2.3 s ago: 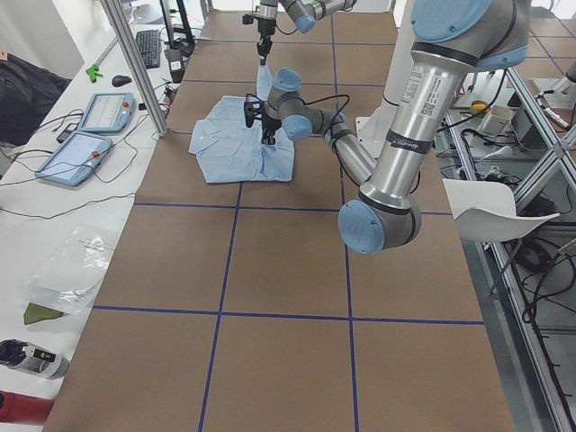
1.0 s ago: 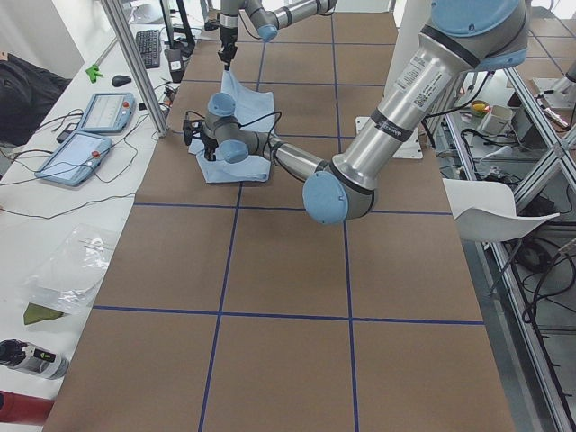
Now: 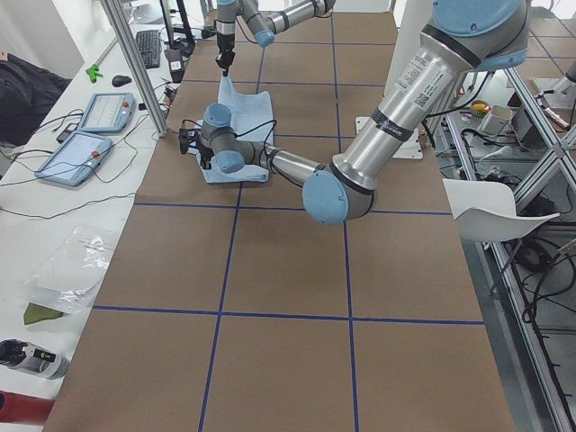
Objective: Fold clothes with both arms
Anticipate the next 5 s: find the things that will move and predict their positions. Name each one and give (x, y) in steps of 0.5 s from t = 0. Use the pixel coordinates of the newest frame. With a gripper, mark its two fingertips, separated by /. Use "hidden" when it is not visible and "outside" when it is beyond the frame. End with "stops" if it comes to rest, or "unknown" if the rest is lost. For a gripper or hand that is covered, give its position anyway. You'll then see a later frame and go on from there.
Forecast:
light blue shirt: (234, 136) (234, 138) (234, 139) (234, 139) (234, 139) (234, 139) (234, 139) (240, 135) (253, 128) (273, 121) (295, 113)
robot's left gripper: (203, 164)/(203, 164) (204, 171)/(203, 158) (206, 169)/(204, 149) (207, 167)/(205, 146) (207, 166)/(205, 145) (207, 167)/(205, 146) (208, 169)/(206, 147) (208, 166)/(205, 146) (209, 165)/(206, 145) (211, 163)/(207, 143) (212, 161)/(209, 141)
robot's right gripper: (226, 76)/(226, 76) (223, 79)/(229, 75) (233, 85)/(242, 78) (257, 93)/(263, 86) (261, 98)/(266, 89) (261, 98)/(265, 92) (263, 97)/(265, 95) (268, 93)/(268, 93) (289, 88)/(289, 88) (317, 74)/(317, 73) (352, 71)/(352, 71)

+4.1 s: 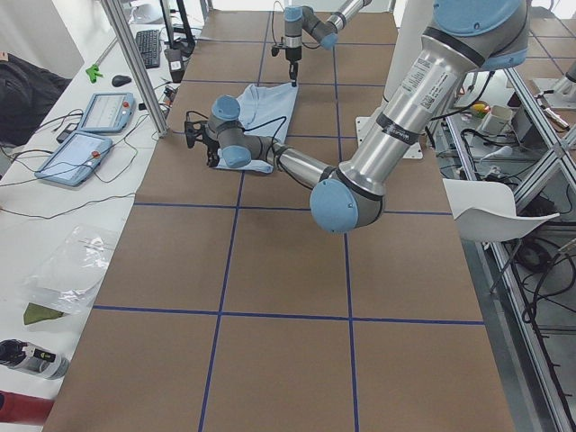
light blue shirt: (256, 127) (278, 119) (300, 111) (313, 106) (314, 107) (315, 107) (315, 107) (314, 108) (311, 110) (307, 113) (291, 119)
robot's left gripper: (209, 164)/(206, 144) (211, 162)/(208, 143) (212, 161)/(209, 141) (217, 160)/(214, 138) (253, 151)/(249, 130) (286, 143)/(280, 125) (292, 145)/(288, 131) (292, 144)/(289, 136) (287, 138)/(287, 137) (258, 142)/(258, 142) (224, 144)/(224, 143)
robot's right gripper: (295, 86)/(295, 86) (324, 71)/(324, 71) (359, 73)/(359, 73) (371, 77)/(371, 77) (345, 72)/(342, 71) (321, 61)/(318, 61) (316, 61)/(314, 61) (316, 62)/(314, 61) (316, 62)/(314, 61) (313, 61)/(312, 60) (309, 61)/(308, 60)

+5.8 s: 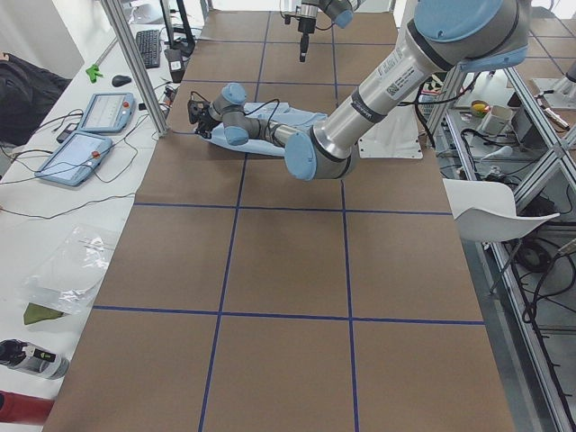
robot's left gripper: (198, 133)/(198, 133) (195, 136)/(195, 136) (197, 138)/(196, 125) (204, 142)/(202, 122) (215, 155)/(214, 134) (224, 161)/(224, 140) stops
robot's right gripper: (302, 62)/(302, 60) (301, 63)/(300, 60) (298, 65)/(298, 62) (300, 75)/(299, 72) (305, 96)/(303, 87) (308, 117)/(303, 104) (311, 124)/(305, 110) (313, 126)/(307, 112) (313, 125)/(306, 111) (309, 121)/(303, 107) (306, 114)/(299, 100)

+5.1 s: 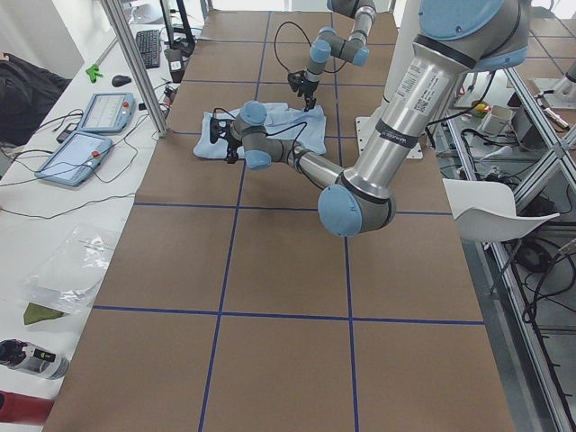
robot's left gripper: (227, 159)/(227, 138) (227, 160)/(227, 139) (226, 162)/(226, 141) (226, 164)/(226, 143) (226, 164)/(226, 144) (226, 164)/(226, 143) (226, 162)/(226, 142) (226, 160)/(226, 139) (226, 158)/(226, 137) (229, 152)/(229, 131) (263, 149)/(261, 128)
robot's right gripper: (306, 111)/(300, 97) (310, 99)/(304, 85) (306, 102)/(300, 89) (294, 113)/(288, 99) (288, 116)/(282, 102) (285, 113)/(280, 99) (278, 99)/(272, 85) (269, 89)/(263, 75) (258, 100)/(252, 87) (256, 105)/(250, 93) (265, 98)/(261, 88)

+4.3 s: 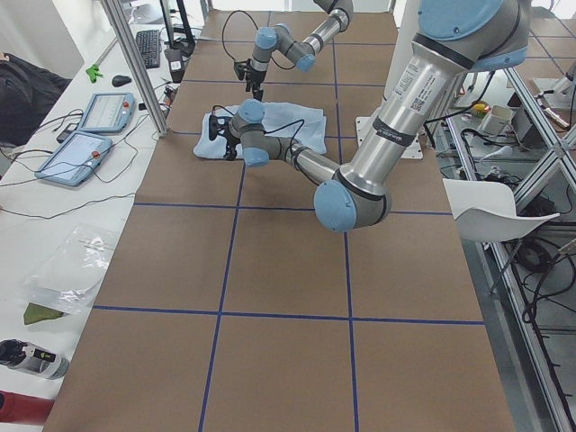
robot's left gripper: (226, 156)/(226, 136) (242, 149)/(241, 128) (287, 150)/(282, 129) (316, 153)/(307, 135) (324, 153)/(313, 137) (327, 155)/(317, 140) (328, 154)/(319, 141) (328, 156)/(319, 144) (327, 155)/(320, 144) (324, 150)/(323, 150) (323, 146)/(323, 146)
robot's right gripper: (254, 105)/(248, 92) (261, 102)/(256, 91) (269, 96)/(266, 87) (273, 93)/(271, 84) (276, 92)/(274, 83) (276, 92)/(274, 83) (276, 92)/(274, 83) (276, 92)/(274, 84) (276, 92)/(274, 83) (276, 91)/(274, 83) (280, 92)/(279, 84)

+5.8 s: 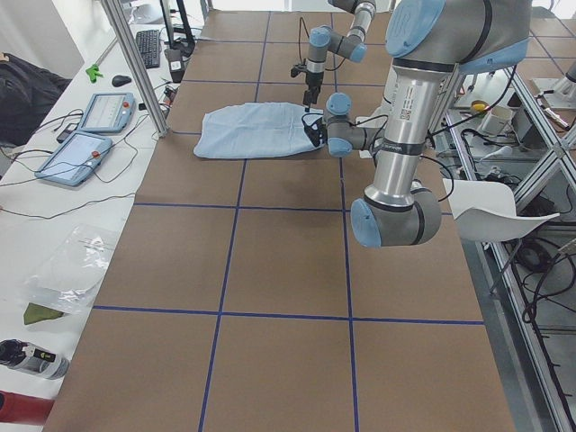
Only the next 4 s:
robot's right gripper: (307, 112)/(314, 104) (317, 118)/(326, 109) (319, 120)/(328, 110) (319, 120)/(328, 111) (319, 121)/(328, 111) stops

